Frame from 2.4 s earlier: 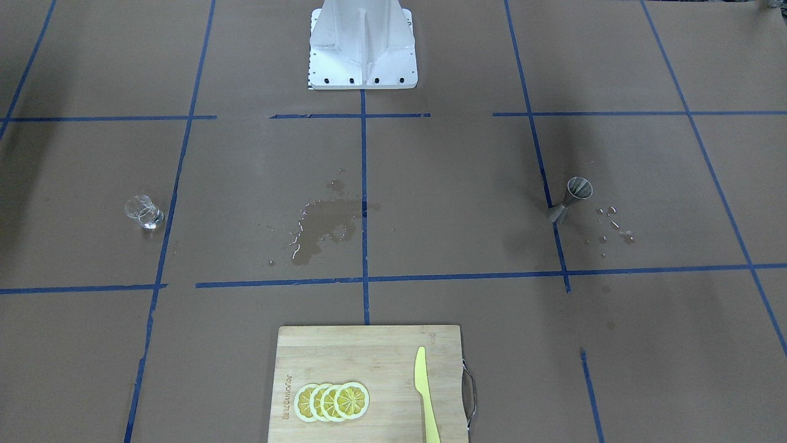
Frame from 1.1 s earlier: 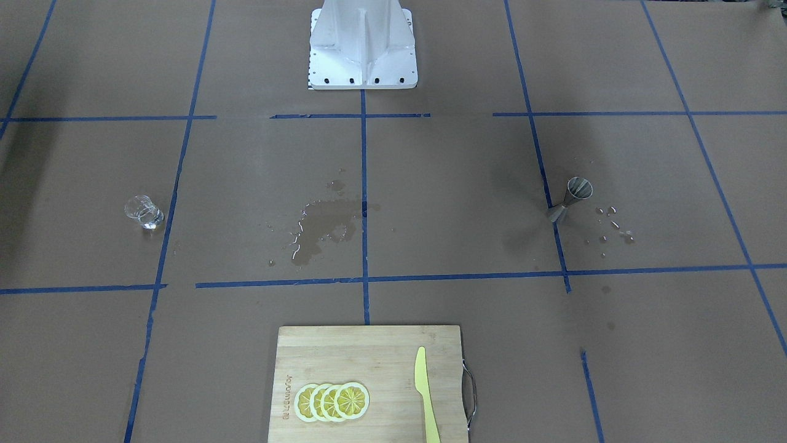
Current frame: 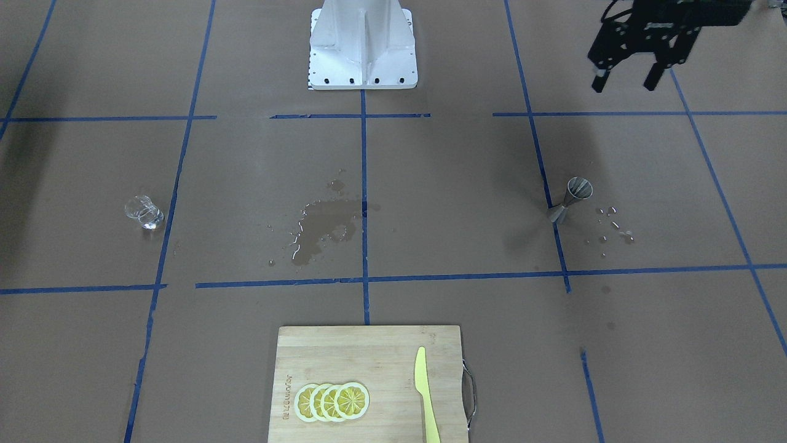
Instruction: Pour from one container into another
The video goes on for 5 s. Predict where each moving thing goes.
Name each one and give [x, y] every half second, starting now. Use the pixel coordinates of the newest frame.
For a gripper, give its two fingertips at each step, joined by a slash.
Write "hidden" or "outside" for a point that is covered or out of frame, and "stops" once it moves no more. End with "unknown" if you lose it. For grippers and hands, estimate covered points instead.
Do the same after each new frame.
robot's left gripper: [604, 93]/[561, 97] [564, 101]/[527, 109] [578, 141]/[543, 149] [592, 172]/[561, 171] [595, 171]/[559, 169] [591, 172]/[553, 170] [586, 175]/[548, 175] [581, 178]/[542, 179] [586, 179]/[548, 181] [591, 184]/[553, 186] [581, 200]/[543, 203]
robot's right gripper: outside outside outside outside outside outside outside [48, 150]/outside [77, 149]/[28, 151] [104, 152]/[54, 154] [108, 152]/[57, 154]

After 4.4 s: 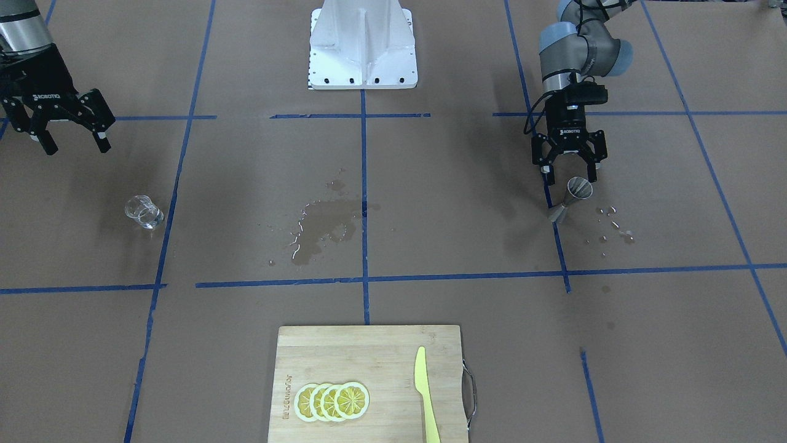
robot's left gripper: [591, 183]/[553, 185] [581, 198]/[543, 202] [585, 207]/[550, 211] [581, 210]/[551, 214] [580, 212]/[555, 215] [580, 214]/[558, 217] [573, 214]/[564, 215] [577, 208]/[567, 209] [578, 209]/[568, 210] [580, 210]/[569, 211] [571, 211]/[561, 212]
robot's right gripper: [101, 151]/[52, 153] [108, 152]/[57, 154] [113, 151]/[62, 154] [121, 149]/[71, 153] [123, 149]/[73, 153] [124, 149]/[74, 153] [128, 149]/[78, 153] [132, 154]/[81, 157] [144, 161]/[94, 163] [165, 185]/[118, 186] [168, 201]/[122, 200]

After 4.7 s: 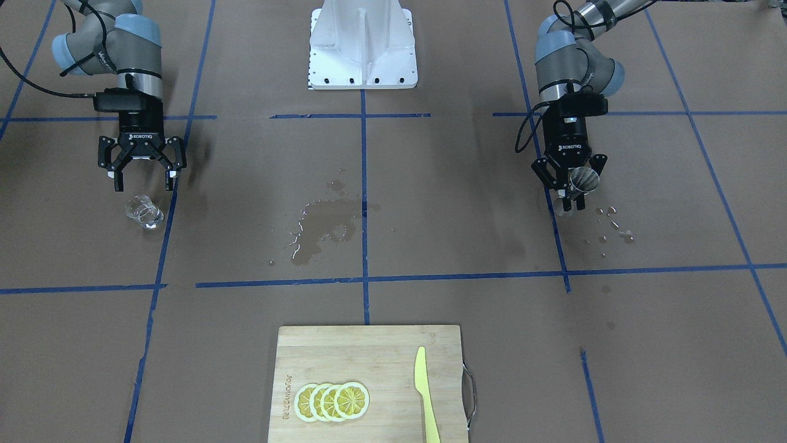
steel jigger: [575, 191] [552, 192] [529, 193] [511, 189] [491, 185] [477, 183] [477, 183] [477, 183] [468, 179] [434, 164] [403, 153]
clear glass measuring cup: [144, 212] [144, 212] [144, 212] [144, 212] [144, 212] [144, 212] [146, 212] [145, 213] [145, 213] [150, 204] [163, 191]
robot's left gripper: [579, 210]/[568, 211] [565, 212]/[554, 212] [530, 211]/[519, 210] [502, 205]/[491, 203] [478, 202]/[467, 200] [477, 203]/[466, 200] [477, 202]/[466, 200] [476, 202]/[465, 199] [465, 199]/[455, 196] [432, 187]/[421, 184] [375, 158]/[366, 152]
robot's right gripper: [169, 196]/[123, 196] [166, 203]/[120, 202] [162, 206]/[116, 205] [161, 208]/[115, 206] [175, 218]/[130, 216] [170, 221]/[128, 221] [165, 224]/[128, 224] [156, 230]/[131, 230] [149, 230]/[122, 232] [159, 221]/[130, 225] [185, 199]/[154, 205]

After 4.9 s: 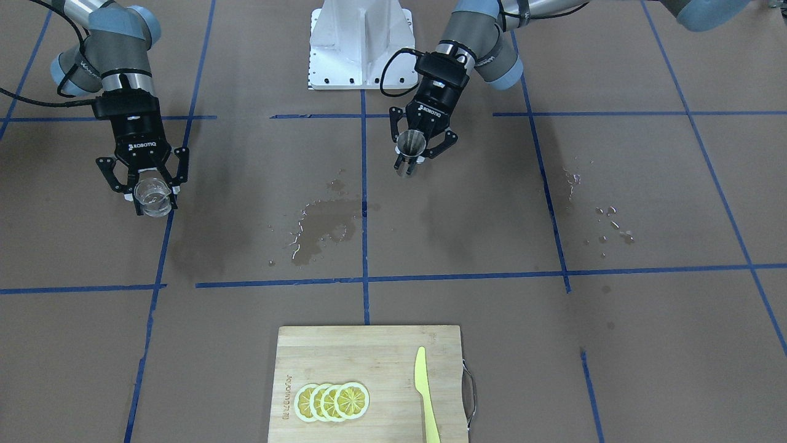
steel jigger: [408, 153] [387, 153] [366, 153] [352, 155] [346, 159] stops
clear glass measuring cup: [154, 197] [187, 175] [221, 154] [246, 143] [263, 143] [279, 142] [292, 142] [298, 142] stops
robot's left gripper: [390, 165]/[380, 160] [355, 151]/[347, 145] [350, 161]/[343, 155] [345, 179]/[339, 172] [340, 182]/[334, 175] stops
robot's right gripper: [176, 208]/[145, 214] [218, 174]/[188, 182] [243, 160]/[216, 170] [267, 151]/[242, 161] [289, 149]/[265, 158] [291, 155]/[269, 164] [302, 156]/[282, 163] [309, 158]/[291, 165] [309, 158]/[294, 163] stops

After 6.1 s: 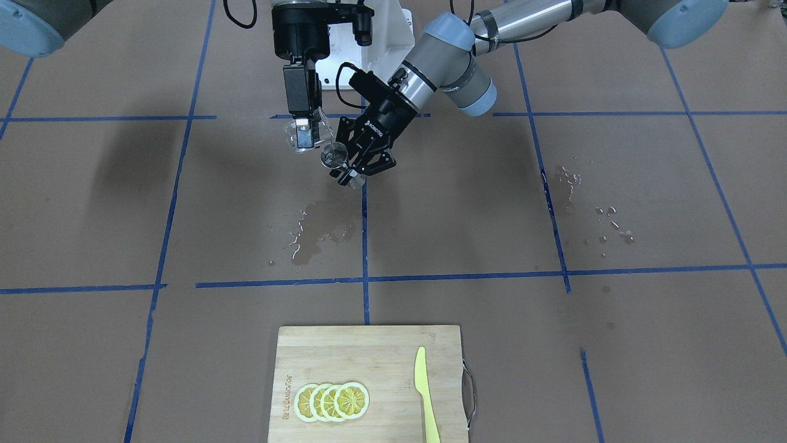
steel jigger: [343, 164] [344, 163] [345, 162] [347, 162] [431, 184] [521, 208] [570, 208] [602, 200] [602, 194] [592, 189] [585, 187]
clear glass measuring cup: [309, 132] [312, 126] [306, 121] [283, 119] [245, 137] [205, 156] [180, 170] [161, 183] [153, 187] [149, 188] [147, 189]
robot's left gripper: [339, 183]/[333, 177] [339, 182]/[332, 176] [339, 180]/[332, 173] [344, 184]/[337, 177] [398, 208]/[388, 202] [513, 241]/[501, 237] [603, 224]/[591, 221] [614, 221]/[603, 220] [597, 210]/[587, 210] [591, 206]/[581, 206] [591, 206]/[581, 207]
robot's right gripper: [312, 148]/[306, 148] [322, 145]/[309, 145] [312, 136]/[292, 136] [294, 136]/[264, 138] [286, 141]/[253, 146] [240, 169]/[207, 172] [195, 187]/[162, 187] [178, 203]/[148, 204] [166, 206]/[137, 208] [161, 208]/[132, 209] [159, 212]/[130, 212]

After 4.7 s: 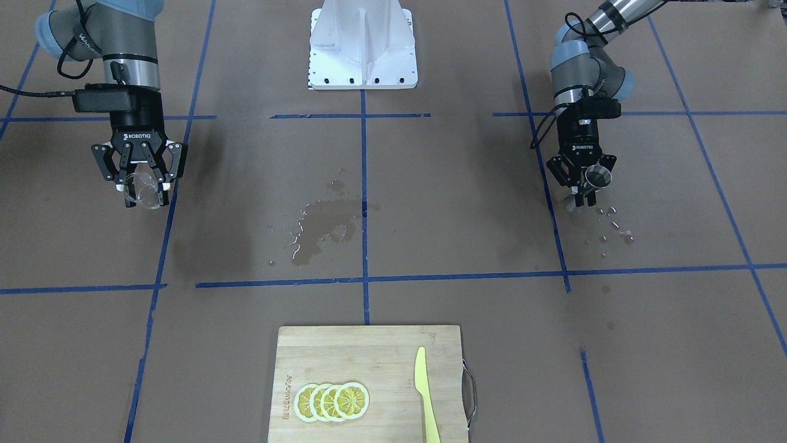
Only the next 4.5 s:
clear glass measuring cup: [148, 188] [147, 190] [146, 192] [145, 194] [149, 194] [152, 193] [156, 194] [161, 194] stops
robot's left gripper: [591, 206]/[581, 206] [590, 207]/[581, 207] [583, 206]/[573, 207] [578, 206]/[566, 206] [580, 205]/[560, 205] [591, 200]/[549, 199] [598, 192]/[555, 189] [591, 183]/[548, 177] [589, 181]/[547, 175] [599, 171]/[556, 164]
robot's right gripper: [160, 209]/[131, 210] [160, 213]/[131, 213] [159, 213]/[130, 213] [158, 213]/[129, 213] [160, 213]/[131, 213] [163, 213]/[134, 213] [170, 213]/[143, 212] [172, 214]/[146, 212] [179, 212]/[154, 211] [180, 211]/[156, 210]

